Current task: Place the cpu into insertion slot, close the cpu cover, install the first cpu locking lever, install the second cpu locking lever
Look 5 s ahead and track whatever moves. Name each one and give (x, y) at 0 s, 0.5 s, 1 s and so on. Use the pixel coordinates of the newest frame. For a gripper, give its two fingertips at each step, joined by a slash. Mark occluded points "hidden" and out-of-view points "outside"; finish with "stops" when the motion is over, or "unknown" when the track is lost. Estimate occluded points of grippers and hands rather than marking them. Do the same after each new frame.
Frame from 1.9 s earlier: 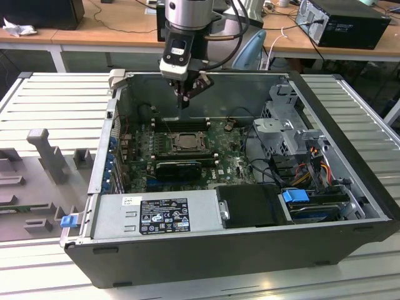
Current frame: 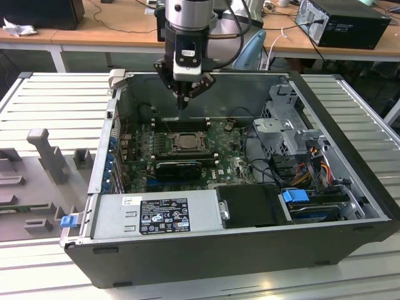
gripper: (182, 110)/(182, 110) (182, 110)/(182, 110) (182, 111)/(182, 110) (182, 111)/(181, 111) (181, 112)/(181, 111) (181, 112)/(181, 112) (180, 112)/(180, 112) (178, 111)/(178, 111) (170, 115)/(170, 115) (165, 119)/(165, 119) (160, 122)/(160, 122)

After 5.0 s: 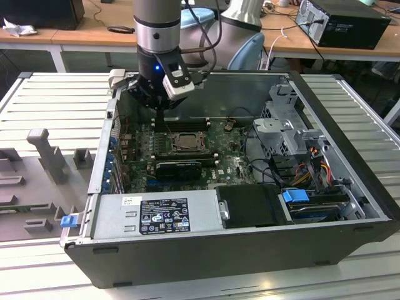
metal CPU locking lever: (168, 126) (168, 126) (168, 126) (168, 126) (168, 126) (169, 126) (170, 125) (177, 126) (184, 127) stops
gripper: (160, 122)/(160, 122) (156, 123)/(156, 123) (155, 122)/(155, 122) (155, 119)/(155, 119) (157, 118)/(157, 118) (161, 119)/(161, 119) (163, 119)/(163, 119) (166, 119)/(166, 119) (176, 119)/(176, 119) stops

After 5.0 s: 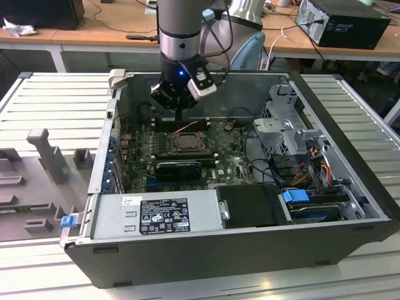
gripper: (178, 121)/(178, 121) (179, 122)/(178, 122) (179, 122)/(179, 122) (180, 123)/(180, 123) (184, 125)/(183, 125) (186, 126)/(186, 126) (187, 125)/(187, 125) (190, 125)/(189, 125) (191, 126)/(191, 126) stops

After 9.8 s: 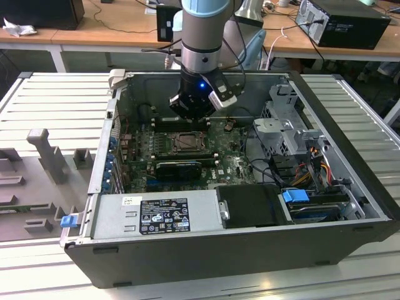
gripper: (194, 129)/(194, 129) (194, 131)/(194, 131) (194, 133)/(194, 133) (194, 132)/(194, 132) (195, 130)/(194, 130) (195, 126)/(195, 126) (195, 122)/(195, 122) (195, 120)/(195, 120) (196, 122)/(195, 122) stops

